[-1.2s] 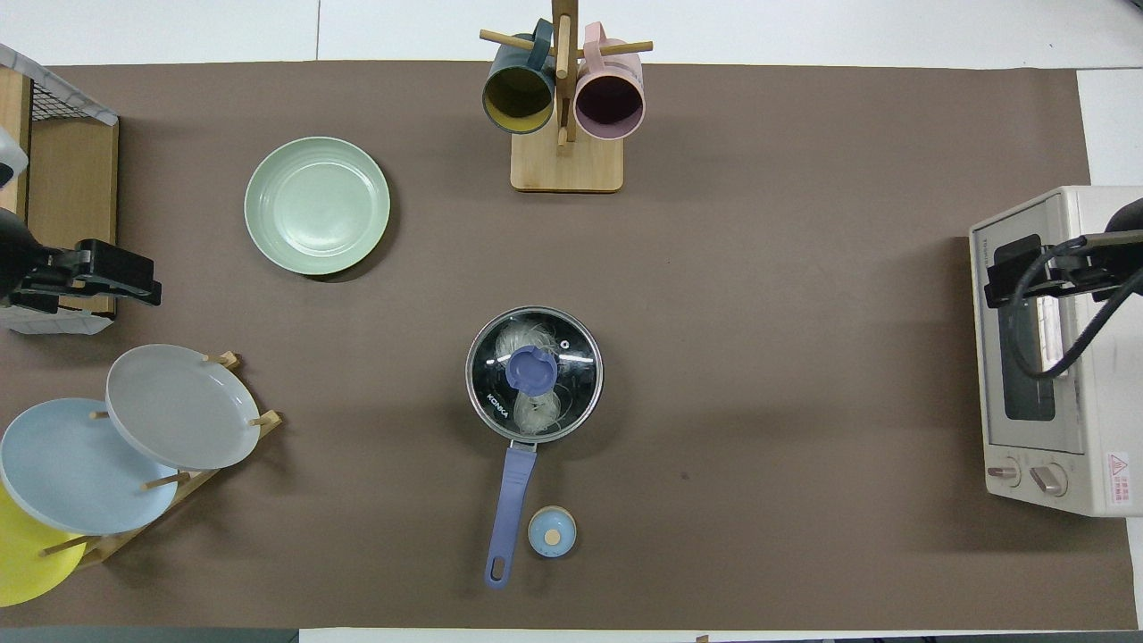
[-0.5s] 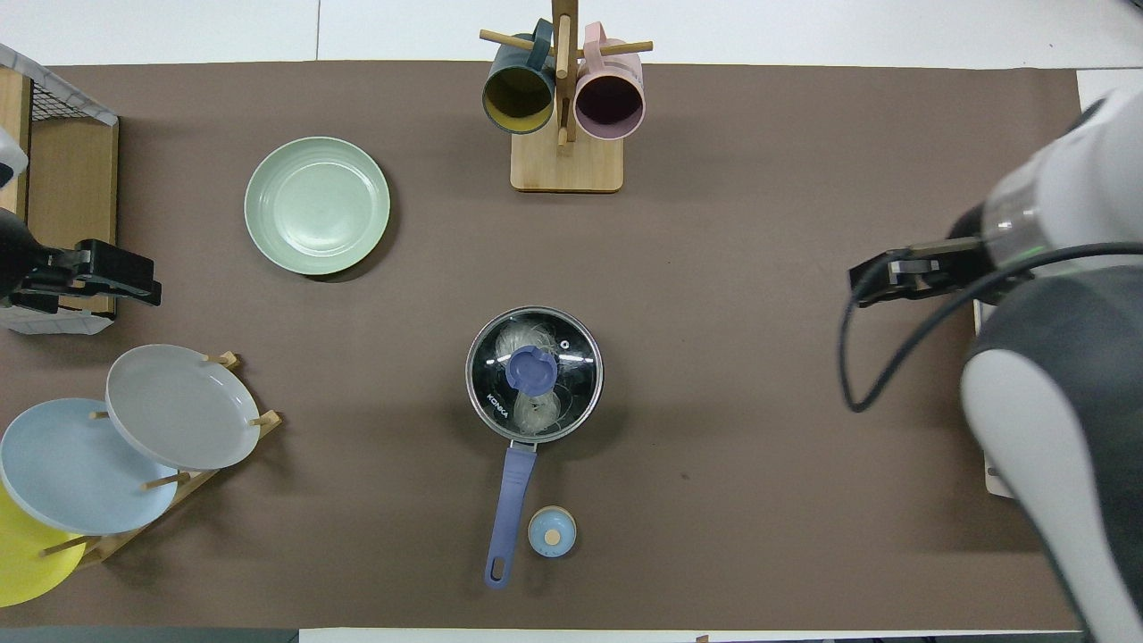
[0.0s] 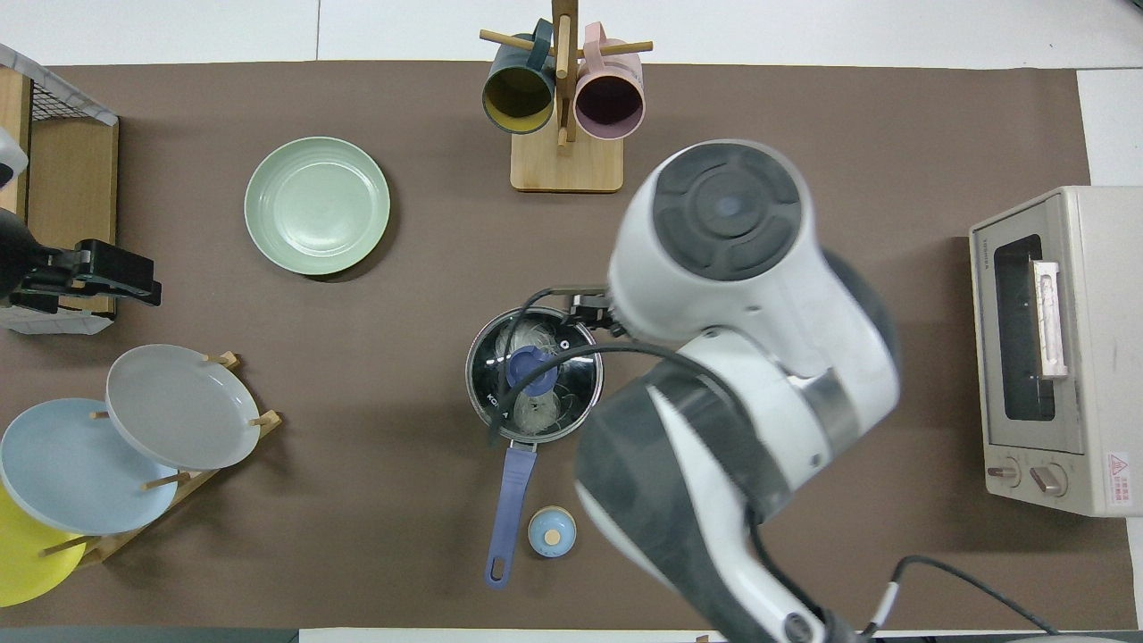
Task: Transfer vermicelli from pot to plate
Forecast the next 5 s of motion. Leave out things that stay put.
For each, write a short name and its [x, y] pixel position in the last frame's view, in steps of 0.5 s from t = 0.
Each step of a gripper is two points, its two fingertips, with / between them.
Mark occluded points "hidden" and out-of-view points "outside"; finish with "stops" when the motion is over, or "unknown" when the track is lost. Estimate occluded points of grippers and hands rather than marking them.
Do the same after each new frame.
glass pot lid with blue knob: [534, 373] [534, 373] hidden hidden hidden [664, 307] [789, 282] [811, 315] [804, 331] stops
robot's left gripper: [148, 291]/[51, 299] [148, 291]/[51, 299] [148, 291]/[51, 299] [148, 291]/[51, 299] [148, 291]/[51, 299] [151, 293]/[53, 301] [274, 302]/[181, 302] [510, 322]/[433, 322] [549, 353]/[482, 353] [550, 361]/[485, 366] [571, 375]/[509, 381]
robot's right gripper: [693, 318]/[608, 315] [580, 361]/[503, 353] [561, 366]/[489, 364] [553, 362]/[504, 360] [566, 340]/[514, 339] [705, 264]/[654, 270] [830, 266]/[783, 277] [835, 296]/[790, 304] [831, 315]/[783, 324] [881, 294]/[810, 306] [997, 273]/[901, 285]

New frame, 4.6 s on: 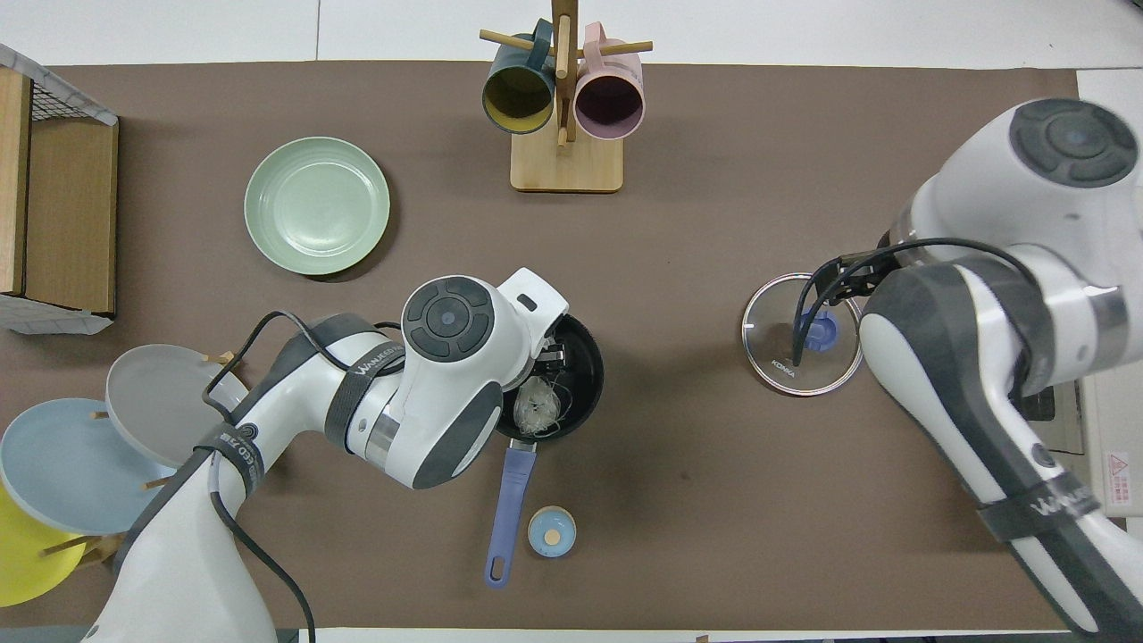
white vermicelli bundle: [532, 377] [533, 378] [534, 379] [513, 364] [406, 303] [301, 237] [311, 224] [318, 221] stops
robot's left gripper: [550, 361]/[486, 367] [567, 374]/[507, 379] [537, 370]/[519, 370] [506, 346]/[490, 347] [422, 288]/[403, 292] [278, 214]/[261, 217] [317, 214]/[302, 215] [318, 208]/[304, 207] [306, 206]/[273, 202] [222, 213]/[143, 206] [171, 275]/[79, 276]
robot's right gripper: [901, 285]/[825, 296] [1012, 275]/[913, 286] [1059, 284]/[957, 293] [1070, 310]/[971, 313] [1079, 314]/[980, 316] [1092, 304]/[993, 305] [1096, 304]/[995, 305] [1116, 318]/[1014, 317] stops

